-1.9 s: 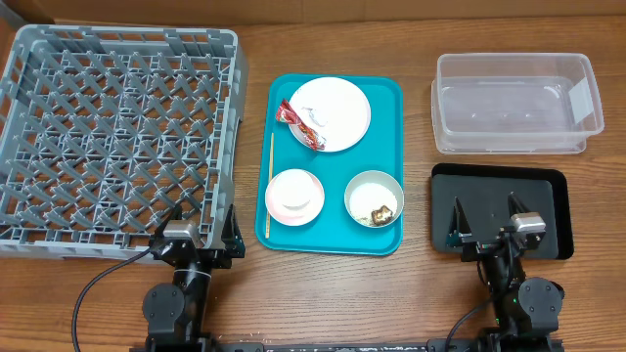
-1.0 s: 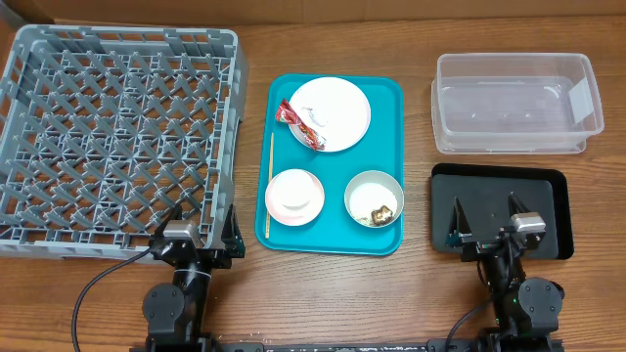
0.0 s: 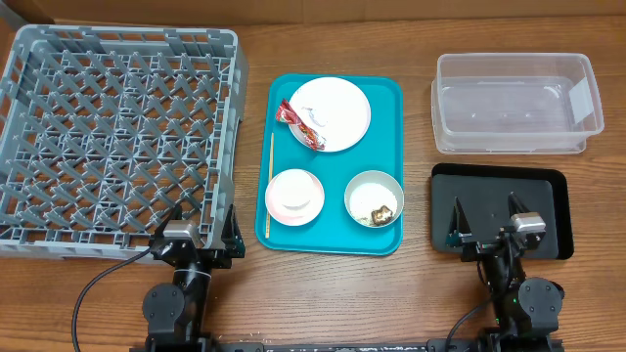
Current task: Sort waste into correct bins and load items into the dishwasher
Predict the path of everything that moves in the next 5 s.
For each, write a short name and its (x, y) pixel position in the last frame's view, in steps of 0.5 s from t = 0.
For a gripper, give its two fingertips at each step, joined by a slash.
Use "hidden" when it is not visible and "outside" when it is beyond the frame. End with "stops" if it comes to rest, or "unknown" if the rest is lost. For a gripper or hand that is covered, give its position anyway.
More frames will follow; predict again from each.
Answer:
red wrapper: (299, 125) (299, 125) (299, 125) (299, 125) (299, 125) (299, 125) (299, 125) (299, 125) (300, 120) (302, 107) (303, 93)
robot's left gripper: (182, 206)/(232, 206) (182, 206)/(232, 206) (182, 206)/(232, 206) (179, 216)/(229, 215) (162, 222)/(216, 215) (165, 221)/(219, 212) (167, 221)/(221, 212) (168, 221)/(221, 212) (168, 223)/(222, 214) (169, 227)/(222, 218) (169, 229)/(222, 220)
robot's right gripper: (456, 199)/(508, 195) (456, 199)/(508, 195) (457, 198)/(509, 194) (464, 192)/(513, 190) (458, 157)/(508, 158) (433, 131)/(479, 131) (358, 128)/(402, 113) (308, 123)/(345, 108) (289, 138)/(316, 127) (299, 142)/(315, 136) (310, 135)/(310, 135)

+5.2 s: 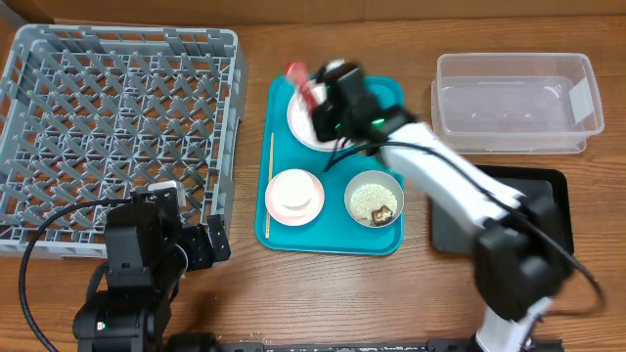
red wrapper: (304, 88) (442, 39) (464, 99) (475, 111) hidden (476, 111) stops
crumpled white napkin: hidden (317, 115) (317, 115) (317, 115) (317, 115) (317, 115) hidden hidden hidden (369, 62) (496, 60)
robot's right gripper: (325, 109)/(326, 109) (480, 76)/(480, 76) (467, 65)/(481, 75) (355, 87)/(387, 90) (336, 72)/(376, 66) (323, 93)/(361, 84) (301, 124)/(335, 113) (306, 124)/(329, 116) (325, 125)/(326, 124) (384, 73)/(385, 73) (490, 85)/(501, 93)

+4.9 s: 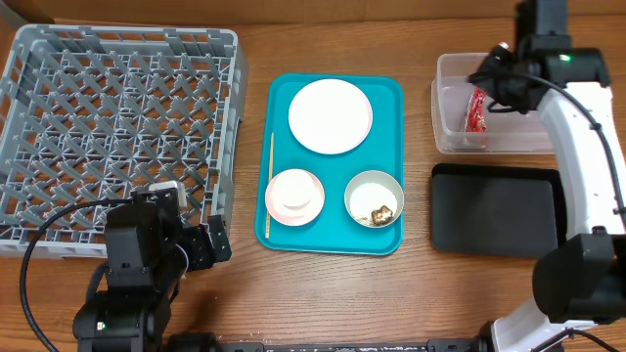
crumpled white napkin: (503, 47) (467, 112) hidden (458, 111) stops
robot's right gripper: (490, 85)/(491, 86) (476, 98)/(503, 113) (427, 155)/(428, 155) (340, 217)/(340, 217) (318, 240)/(318, 240) (316, 237)/(316, 237) (321, 242)/(321, 242) (322, 241)/(322, 241) (323, 240)/(324, 240) (324, 242)/(324, 242) (324, 245)/(324, 245)

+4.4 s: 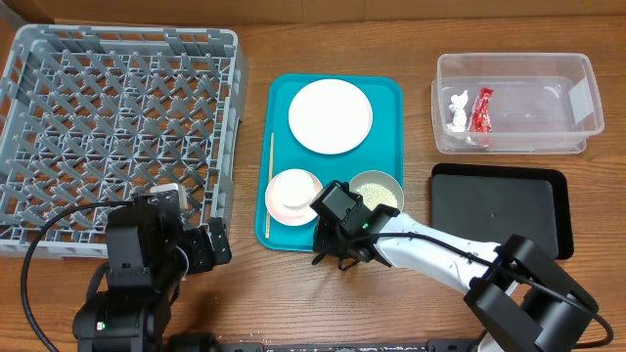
grey bowl: (374, 198) (374, 201) (374, 203) (375, 205) (374, 209) (374, 210) (374, 210) (374, 210) (375, 198) (389, 188) (446, 170)
white cup: (294, 191) (294, 194) (294, 198) (293, 201) stops
large white plate: (331, 116) (329, 119) (327, 122) (326, 125) stops
small pink dish: (294, 198) (294, 201) (294, 205) (294, 209) stops
wooden chopstick: (270, 186) (270, 190) (269, 194) (269, 198) stops
white rice: (373, 202) (373, 205) (373, 207) (374, 209) (373, 213) (373, 214) (373, 215) (373, 215) (375, 203) (389, 193) (449, 174)
brown food scrap: hidden hidden hidden hidden hidden hidden (380, 226) (381, 226) (384, 212) (398, 199) (453, 180)
robot's right gripper: (324, 242)/(324, 242) (324, 244)/(324, 244) (327, 250)/(327, 250) (325, 255)/(325, 255) (322, 258)/(323, 258) (328, 241)/(340, 242) (360, 172)/(388, 173) (338, 201)/(360, 198) (350, 199)/(350, 199) (365, 178)/(365, 178) (425, 153)/(425, 153)

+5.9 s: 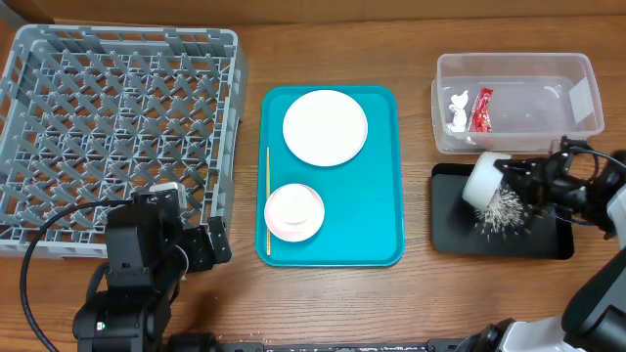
grey bowl: (486, 181) (487, 176) (487, 172) (478, 166) (457, 157) (386, 138) (336, 132) (325, 139) stops
white cup: (292, 205) (292, 205) (292, 205) (292, 205) (292, 205) (292, 205) (292, 205) (292, 205) (292, 205) (294, 208) (318, 178)
white rice: (502, 208) (496, 209) (490, 209) stops
robot's right gripper: (493, 165)/(493, 165) (505, 154)/(505, 155) (505, 155)/(505, 155) (497, 164)/(497, 164) (463, 168)/(463, 168) (365, 135)/(365, 135) (311, 151)/(311, 151) (315, 172)/(325, 165) (307, 166)/(324, 154) (308, 202)/(316, 199) (328, 194)/(328, 194)

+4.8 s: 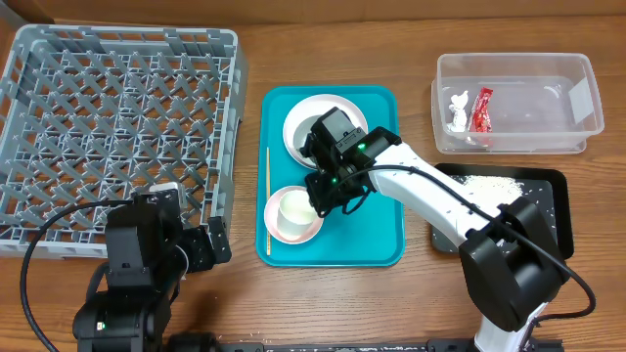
white cup: (297, 211) (350, 129) (352, 110) (324, 122) (300, 141) (307, 129) (310, 122) (311, 119) (312, 116) (301, 112) (286, 110)
robot's left gripper: (170, 231)/(224, 222) (188, 209)/(238, 205) (263, 135)/(292, 150) (299, 129)/(315, 155) (312, 135)/(321, 160) (309, 135)/(321, 156) (305, 120)/(320, 141) (306, 119)/(319, 136) (307, 118)/(318, 134) (303, 121)/(317, 135) (265, 126)/(283, 131)
robot's right gripper: (314, 203)/(314, 203) (374, 124)/(375, 124) (371, 110)/(371, 111) (340, 126)/(340, 126) (320, 140)/(320, 141) (325, 136)/(325, 136) (332, 127)/(333, 127) (332, 127)/(332, 127) (331, 127)/(332, 127) (331, 124)/(335, 129) (378, 129)/(391, 136)

